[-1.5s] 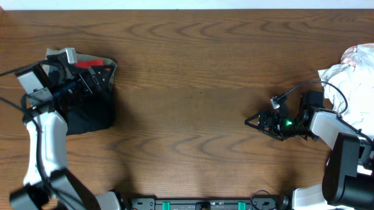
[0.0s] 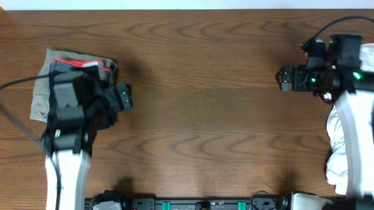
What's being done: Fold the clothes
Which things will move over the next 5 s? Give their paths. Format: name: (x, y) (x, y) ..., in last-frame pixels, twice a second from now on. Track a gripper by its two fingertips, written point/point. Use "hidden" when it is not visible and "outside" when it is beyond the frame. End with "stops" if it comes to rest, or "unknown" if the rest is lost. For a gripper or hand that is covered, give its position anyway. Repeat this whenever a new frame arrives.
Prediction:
robot's left gripper: (97, 94)/(127, 88) (86, 120)/(121, 117) (86, 121)/(121, 118) (86, 122)/(121, 119) (86, 122)/(121, 119) (86, 122)/(121, 119) (86, 122)/(121, 119) (95, 132)/(127, 130) (100, 119)/(130, 117) stops
robot's right gripper: (277, 75)/(307, 76) (287, 113)/(324, 112) (283, 144)/(318, 145) (284, 132)/(320, 131) (277, 115)/(312, 112) (273, 118)/(307, 115) stops

